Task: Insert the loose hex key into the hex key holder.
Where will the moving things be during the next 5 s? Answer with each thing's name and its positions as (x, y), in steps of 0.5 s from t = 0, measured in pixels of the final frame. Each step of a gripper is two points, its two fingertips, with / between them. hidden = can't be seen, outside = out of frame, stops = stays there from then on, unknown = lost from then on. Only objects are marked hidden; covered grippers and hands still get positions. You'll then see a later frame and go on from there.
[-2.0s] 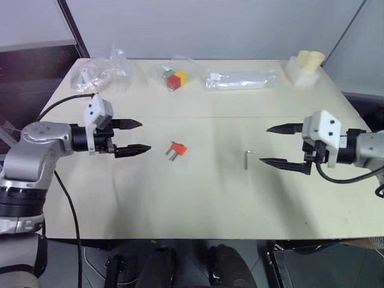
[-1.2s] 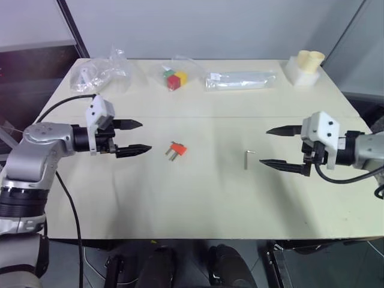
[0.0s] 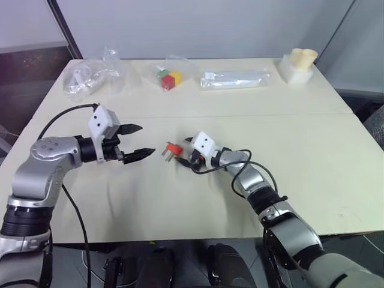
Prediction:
orange hex key holder with keys: (173, 151) (172, 151) (171, 151) (169, 151) (168, 151) (173, 145) (177, 139) (177, 139) (178, 133) stops
left gripper: (143, 128)/(155, 149) (141, 128)/(154, 150) (140, 128)/(154, 149) (140, 130)/(153, 151) (142, 130)/(155, 151) (155, 123)/(165, 144) (168, 117)/(176, 137) (175, 117)/(181, 138) (175, 121)/(181, 143) (177, 123)/(181, 141) (177, 128)/(180, 137)
right gripper: (185, 139)/(175, 158) (184, 141)/(173, 158) (182, 143)/(172, 159) (179, 146)/(171, 156) (177, 147)/(172, 154) (182, 140)/(179, 148) (187, 133)/(186, 143) (186, 134)/(187, 144) (187, 127)/(188, 138) stops

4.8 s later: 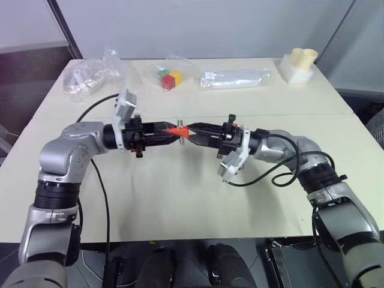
orange hex key holder with keys: (178, 132) (179, 134) (179, 134) (179, 133) (180, 137) (180, 141) (180, 143) (179, 143) (179, 141) (179, 138) (179, 133)
silver L-shaped hex key: hidden hidden hidden hidden (243, 157) (243, 157) (244, 157) (245, 158) (234, 127) (214, 104) (195, 100)
left gripper: (177, 126)/(180, 137) (178, 130)/(180, 137) (178, 130)/(180, 137) (178, 130)/(181, 138) (178, 133)/(181, 140) (179, 138)/(182, 144) (178, 140)/(181, 146) (178, 140)/(181, 146) (177, 139)/(180, 145) (177, 136)/(180, 141) (178, 130)/(181, 136)
right gripper: (187, 126)/(187, 137) (187, 128)/(187, 139) (190, 120)/(188, 142) (219, 107)/(208, 132) (251, 106)/(235, 128) (242, 127)/(230, 152) (248, 141)/(230, 155) (247, 149)/(236, 155) (234, 123)/(230, 125) (215, 101)/(211, 104) (195, 97)/(191, 100)

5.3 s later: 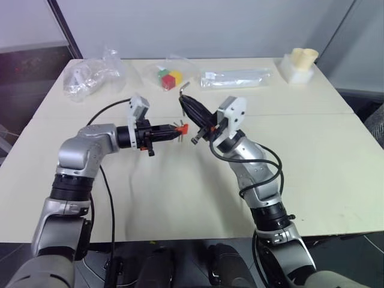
orange hex key holder with keys: (179, 130) (179, 127) (180, 124) (180, 122) (180, 121) (179, 121) (184, 133) (176, 154) (166, 162) (157, 159) (153, 158)
silver L-shaped hex key: (183, 97) (183, 98) (182, 99) (184, 99) (184, 105) (185, 116) (189, 131) (180, 152) (169, 155) (160, 154) (159, 153)
left gripper: (178, 127)/(181, 133) (178, 124)/(181, 129) (178, 121)/(182, 126) (179, 119)/(183, 124) (178, 118)/(183, 123) (177, 117)/(182, 122) (180, 131)/(185, 135) (175, 151)/(178, 154) (166, 159)/(169, 161) (158, 155)/(165, 154) (143, 149)/(155, 151)
right gripper: (182, 95)/(179, 98) (182, 96)/(179, 99) (182, 96)/(179, 100) (184, 96)/(181, 100) (187, 96)/(180, 102) (192, 95)/(178, 107) (208, 101)/(194, 112) (210, 107)/(196, 118) (209, 109)/(195, 120) stops

